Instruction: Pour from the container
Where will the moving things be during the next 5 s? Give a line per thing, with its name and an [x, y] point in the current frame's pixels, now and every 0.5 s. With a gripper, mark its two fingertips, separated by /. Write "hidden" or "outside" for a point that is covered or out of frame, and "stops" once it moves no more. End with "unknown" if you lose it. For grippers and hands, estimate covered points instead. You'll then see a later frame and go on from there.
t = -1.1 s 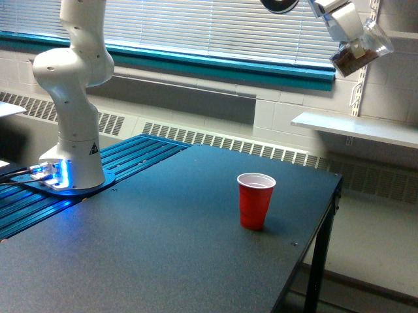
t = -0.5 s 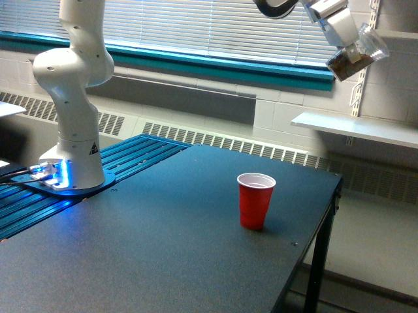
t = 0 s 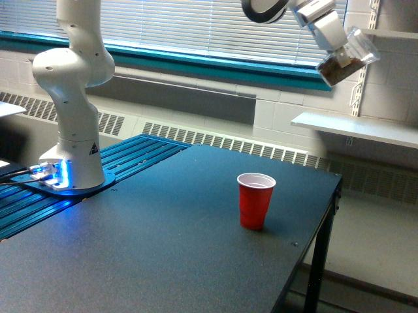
clear plastic cup: [348, 58] [325, 83] [298, 101] [268, 112] [241, 129] [224, 140] [219, 147] [219, 152] [224, 151] [228, 151] [229, 152]
brown beans: [339, 70] [315, 96] [288, 113] [259, 123] [231, 140] [215, 150] [210, 156] [212, 161] [218, 161] [221, 160] [222, 160]
gripper: [345, 59]/[344, 59] [325, 82]/[325, 82] [297, 103]/[297, 103] [269, 112]/[269, 112] [240, 132]/[240, 132] [222, 143]/[222, 143] [217, 149]/[217, 149] [217, 154]/[216, 154] [222, 154]/[221, 154] [226, 154]/[225, 154] [227, 153]/[226, 154]

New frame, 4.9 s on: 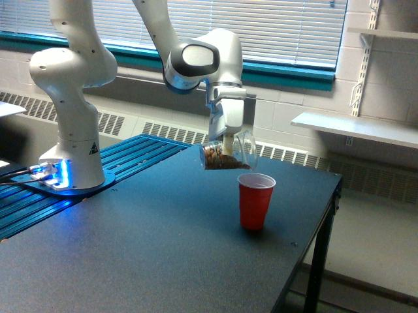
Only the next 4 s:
brown beans: [222, 160] [224, 160] [225, 160] [227, 160] [227, 161] [229, 162] [234, 164] [246, 168] hidden
gripper: [227, 154]/[226, 154] [228, 152]/[227, 152] [229, 152]/[228, 153] [229, 151]/[227, 152] [228, 151]/[227, 152] [229, 150]/[228, 150] [230, 149]/[229, 150] [231, 147]/[229, 148] [231, 145]/[229, 146]

